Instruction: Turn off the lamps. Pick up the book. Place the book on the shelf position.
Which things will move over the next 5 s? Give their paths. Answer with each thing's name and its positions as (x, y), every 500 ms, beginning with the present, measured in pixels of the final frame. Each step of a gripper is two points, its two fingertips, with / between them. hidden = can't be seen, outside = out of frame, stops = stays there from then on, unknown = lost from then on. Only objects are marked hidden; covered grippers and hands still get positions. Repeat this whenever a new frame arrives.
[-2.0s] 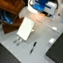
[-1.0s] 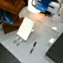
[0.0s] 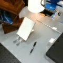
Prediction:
gripper: (50, 11)/(58, 14) (54, 13)/(62, 16) (56, 15)/outside (56, 17)/outside (57, 18)/outside (59, 20)/(62, 21) (59, 22)/(59, 22) (59, 24)/(59, 24) (58, 25)/(58, 25) (58, 27)/(58, 27) (57, 29)/(57, 29)

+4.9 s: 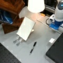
gripper: (57, 29)/(57, 29) (57, 30)/(57, 30) (57, 30)/(57, 30) (58, 27)/(58, 27) (58, 25)/(58, 25) (58, 23)/(58, 23) (58, 21)/(58, 21) (55, 20)/(61, 22) (55, 18)/(62, 22) (54, 17)/(62, 20) (51, 17)/(59, 21)

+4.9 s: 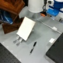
gripper: (52, 17)/(60, 21) (47, 18)/(55, 23) (43, 17)/(51, 22) (38, 19)/(46, 24) (35, 21)/(43, 26) (30, 24)/(38, 30) (29, 25)/(37, 31) (32, 25)/(39, 31) (31, 24)/(38, 30) (34, 23)/(39, 28) (34, 24)/(39, 27)

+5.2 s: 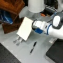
white book: (26, 28) (26, 28) (26, 28) (26, 28) (25, 28) (24, 28) (21, 26) (19, 25) (17, 22) (18, 18) (21, 13)
gripper: (33, 24)/(38, 27) (32, 23)/(37, 26) (31, 23)/(36, 26) (30, 24)/(34, 25) (31, 24)/(32, 25) (30, 24)/(30, 24) (26, 23)/(27, 23) (23, 20)/(24, 20) (21, 17)/(22, 17) (23, 13)/(24, 14) (26, 9)/(27, 9)

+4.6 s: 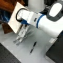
white book: (18, 18) (21, 12) (24, 8) (25, 6) (24, 3) (22, 0) (20, 0) (20, 0) (19, 0) (18, 0) (18, 2)
gripper: (24, 13)/(24, 13) (27, 8)/(28, 8) (30, 3)/(31, 4) (31, 2)/(32, 2) outside outside outside outside outside outside outside

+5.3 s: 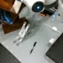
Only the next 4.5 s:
gripper: outside outside outside outside outside/(43, 1) (37, 4)/(48, 9) (36, 8)/(46, 12) (35, 13)/(45, 17) (36, 17)/(45, 22) (36, 18)/(45, 23)

